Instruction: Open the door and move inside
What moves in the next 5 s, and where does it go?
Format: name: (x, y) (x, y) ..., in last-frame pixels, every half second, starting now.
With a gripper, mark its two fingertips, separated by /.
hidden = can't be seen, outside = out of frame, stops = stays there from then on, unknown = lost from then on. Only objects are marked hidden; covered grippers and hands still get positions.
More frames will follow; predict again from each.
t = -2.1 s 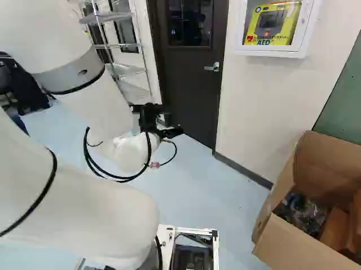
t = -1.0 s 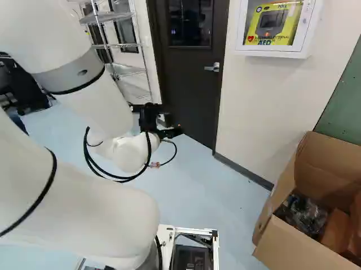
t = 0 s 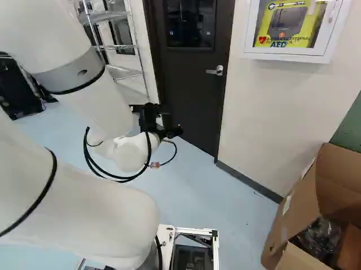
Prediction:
dark door with window and lever handle: (190, 71) (192, 74) (195, 76) (196, 79) (185, 80) (174, 81) (162, 82) (151, 83) (144, 84) stops

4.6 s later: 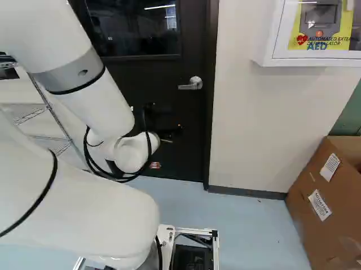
black two-finger gripper: (170, 109)/(182, 129) (171, 100)/(182, 121) (172, 92)/(183, 113) (173, 84)/(183, 105) (173, 75)/(183, 97) (173, 66)/(183, 87) (174, 57)/(184, 80) (175, 51)/(186, 78) (177, 56)/(187, 82) (178, 62)/(187, 88) (179, 69)/(188, 94)

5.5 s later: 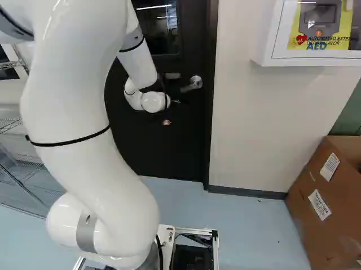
black two-finger gripper: (180, 75)/(189, 101) (182, 80)/(189, 104) (183, 81)/(189, 105) (184, 82)/(189, 106) (185, 82)/(189, 106) (184, 80)/(189, 103) (181, 79)/(186, 101) (179, 79)/(183, 99) (177, 79)/(181, 97) (175, 79)/(179, 98) (171, 78)/(175, 98)

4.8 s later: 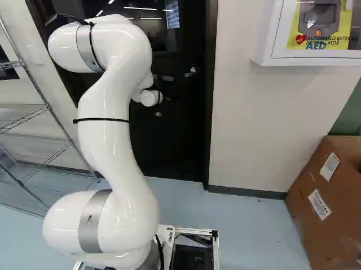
dark door with window and lever handle: (142, 78) (142, 78) (142, 78) (142, 78) (140, 78) (138, 77) (136, 77) stops
black two-finger gripper: (173, 79)/(178, 98) (166, 78)/(172, 98) (161, 77)/(167, 97) (157, 77)/(164, 96) (155, 77)/(162, 96) (153, 77)/(160, 96) (151, 77)/(159, 97) (149, 77)/(157, 97) (147, 78)/(156, 98) (145, 78)/(155, 100) (144, 79)/(155, 102)

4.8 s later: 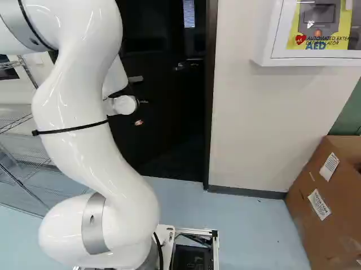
dark door with window and lever handle: (134, 76) (134, 76) (134, 76) (134, 76) (134, 76) (134, 76) (134, 76) (134, 78) (133, 79) (132, 82) (131, 85)
black two-finger gripper: (143, 78)/(155, 101) (145, 80)/(156, 103) (147, 81)/(158, 106) (150, 84)/(161, 109) (153, 86)/(164, 113) (154, 87)/(165, 113) stops

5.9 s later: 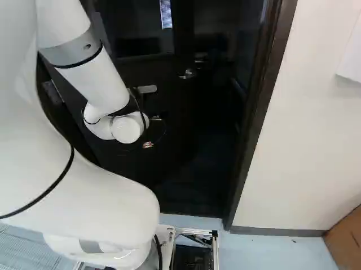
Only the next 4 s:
dark door with window and lever handle: (130, 91) (131, 94) (132, 96) (132, 97) (132, 98) (129, 97) (125, 95) (117, 93) (110, 92)
black two-finger gripper: (157, 88)/(168, 114) (157, 88)/(168, 114) (157, 88)/(168, 114) (157, 88)/(168, 113) (159, 87)/(169, 113) (160, 86)/(169, 112) (159, 85)/(166, 109) (154, 83)/(160, 106) (149, 81)/(156, 103)

